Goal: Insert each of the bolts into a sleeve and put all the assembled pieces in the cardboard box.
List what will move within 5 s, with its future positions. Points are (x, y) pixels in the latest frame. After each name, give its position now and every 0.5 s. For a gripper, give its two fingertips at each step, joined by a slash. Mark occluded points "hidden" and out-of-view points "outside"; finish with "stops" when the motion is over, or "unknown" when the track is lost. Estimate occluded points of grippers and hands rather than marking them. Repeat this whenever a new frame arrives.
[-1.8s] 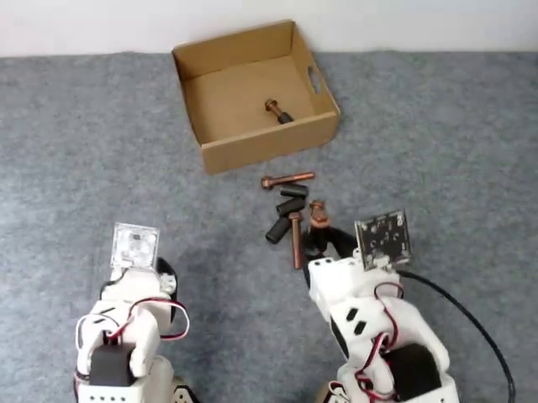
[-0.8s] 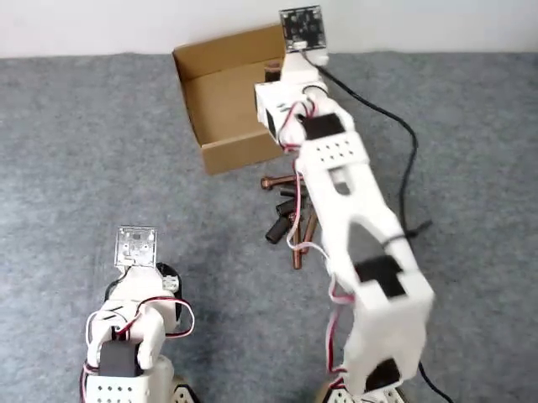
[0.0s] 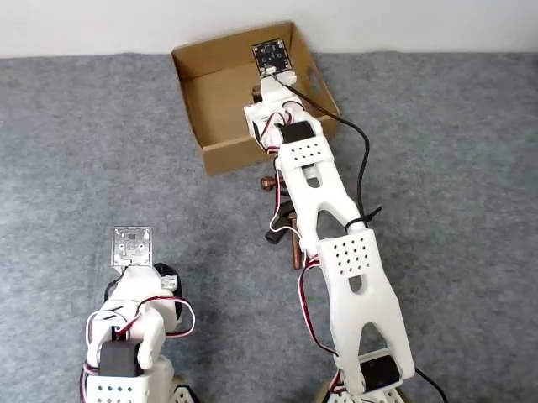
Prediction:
copper bolt: (260, 97) (253, 92) (257, 102) (261, 111) stops
black sleeve: (261, 103) hidden hidden hidden hidden hidden (268, 120) (268, 120) hidden (268, 120) (268, 120)
black sleeve: (278, 230) (278, 230) (278, 230) (278, 230) (278, 230) (278, 230) (278, 230) (278, 230) (280, 211) hidden hidden
right gripper: (254, 106)/(271, 101) (250, 104)/(272, 98) (255, 118)/(279, 113) (259, 136)/(284, 133) (258, 177)/(283, 171) (258, 217)/(282, 210) (262, 233)/(286, 223) (269, 234)/(288, 226) (271, 214)/(289, 208) (297, 210)/(315, 207) (349, 241)/(370, 244)

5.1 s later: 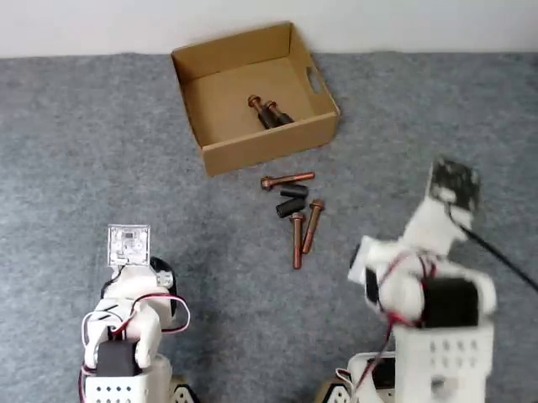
black sleeve: hidden (384, 275) (384, 275) (383, 275) (383, 275) (383, 275) (383, 275) (383, 275) (368, 275) (343, 277) (318, 278)
copper bolt: (297, 239) (297, 239) (297, 239) (297, 239) (297, 239) (297, 239) (305, 238) (315, 237) (298, 234) (263, 230) (229, 226)
left gripper: (150, 259)/(156, 259) (145, 231)/(152, 231) (196, 222)/(208, 222) (232, 219)/(247, 220) (257, 221)/(275, 222) (282, 223)/(302, 224) (298, 220)/(314, 221) (310, 215)/(323, 217) (294, 214)/(306, 216) (258, 215)/(271, 218) (222, 216)/(237, 220)
right gripper: (361, 249)/(382, 253) (371, 269)/(393, 277) (371, 268)/(394, 278) (371, 268)/(394, 278) (371, 268)/(394, 278) (371, 268)/(394, 278) (371, 268)/(394, 278) (371, 268)/(394, 278) (356, 270)/(379, 277) (330, 274)/(353, 276) (305, 278)/(328, 275)

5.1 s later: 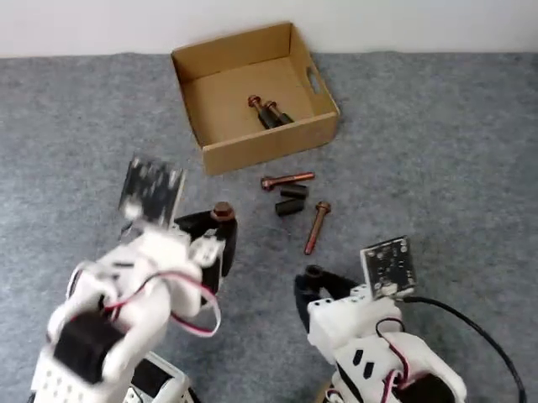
black sleeve: (313, 279) (266, 287) (248, 282) (245, 280) (245, 282) (251, 283) (262, 276) (274, 265) (354, 260) hidden hidden
copper bolt: (222, 225) (214, 238) (214, 242) (225, 249) (234, 267) (246, 276) (260, 270) (272, 260) (356, 252) (395, 192) (351, 85)
left gripper: (214, 217)/(230, 220) (199, 225)/(218, 229) (195, 227)/(215, 230) (208, 234)/(227, 237) (221, 256)/(239, 262) (226, 266)/(250, 276) (220, 266)/(252, 282) (208, 268)/(247, 288) (169, 249)/(176, 248) (175, 253)/(181, 254) (175, 253)/(181, 254)
right gripper: (300, 279)/(323, 275) (253, 291)/(272, 275) (235, 286)/(253, 269) (233, 285)/(250, 267) (233, 287)/(250, 268) (238, 286)/(256, 265) (248, 277)/(266, 258) (260, 262)/(278, 248) (340, 250)/(365, 250) (373, 193)/(398, 193) (334, 89)/(356, 87)

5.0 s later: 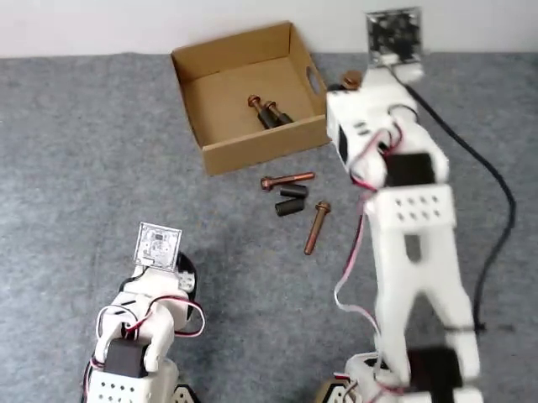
copper bolt: (351, 85) hidden hidden hidden hidden hidden hidden (303, 123) stops
left gripper: (175, 253)/(181, 254) (172, 254)/(178, 255) (170, 256)/(176, 256) (167, 257)/(173, 258) stops
right gripper: (334, 89)/(356, 87) (319, 103)/(340, 99) (304, 116)/(324, 111) (289, 130)/(308, 123) (293, 150)/(311, 142) (297, 169)/(315, 161) (295, 190)/(312, 179) (287, 208)/(304, 193) (283, 217)/(300, 198) (282, 221)/(298, 200) (282, 224)/(298, 205)

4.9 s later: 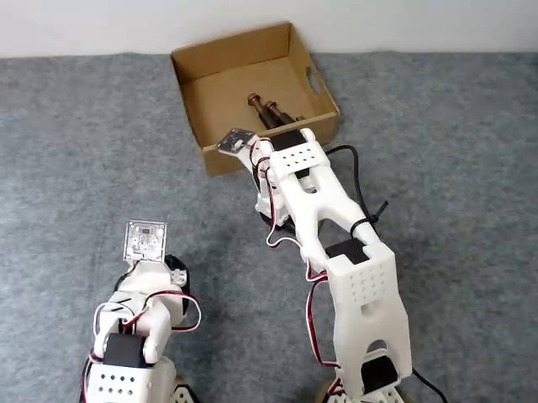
black sleeve: hidden hidden hidden hidden hidden (401, 249) (402, 264) stops
left gripper: (165, 257)/(171, 258) (165, 257)/(171, 258) (165, 257)/(171, 258) (164, 256)/(170, 256) (163, 254)/(169, 254) (175, 247)/(182, 247) (200, 224)/(207, 224) (240, 215)/(252, 217) (284, 206)/(300, 209) (306, 204)/(324, 209) (312, 209)/(332, 214)
right gripper: (282, 223)/(298, 203) (282, 227)/(298, 211) (282, 229)/(298, 218) (292, 214)/(309, 207) (319, 201)/(338, 199) (381, 237)/(402, 243) (388, 263)/(413, 272) stops

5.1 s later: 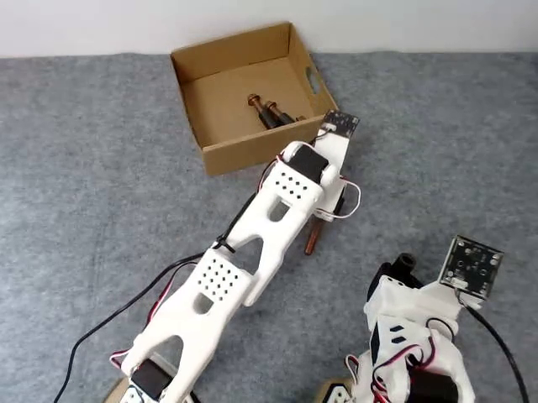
black sleeve: (402, 267) (402, 267) (402, 267) (402, 267) (398, 265) (379, 258) (330, 260) (283, 273) (269, 276) stops
copper bolt: (317, 227) (317, 227) (312, 221) (320, 184) (292, 194) (266, 216) (240, 238) (233, 242) (241, 238) (250, 237) (256, 267)
left gripper: (314, 210)/(334, 215) (315, 214)/(329, 218) (313, 207)/(324, 211) (317, 164)/(330, 168) (290, 173)/(304, 176) (262, 205)/(277, 209) (229, 229)/(247, 233) (218, 231)/(239, 234) (224, 227)/(246, 229) (233, 226)/(254, 227) (240, 260)/(262, 264)
right gripper: (387, 265)/(413, 275) (387, 265)/(413, 275) (387, 265)/(413, 275) (387, 265)/(413, 275) (383, 264)/(409, 273) (364, 258)/(389, 264) (318, 265)/(340, 261) (273, 279)/(293, 265) (259, 283)/(278, 265) (256, 278)/(275, 260) (257, 280)/(275, 261)

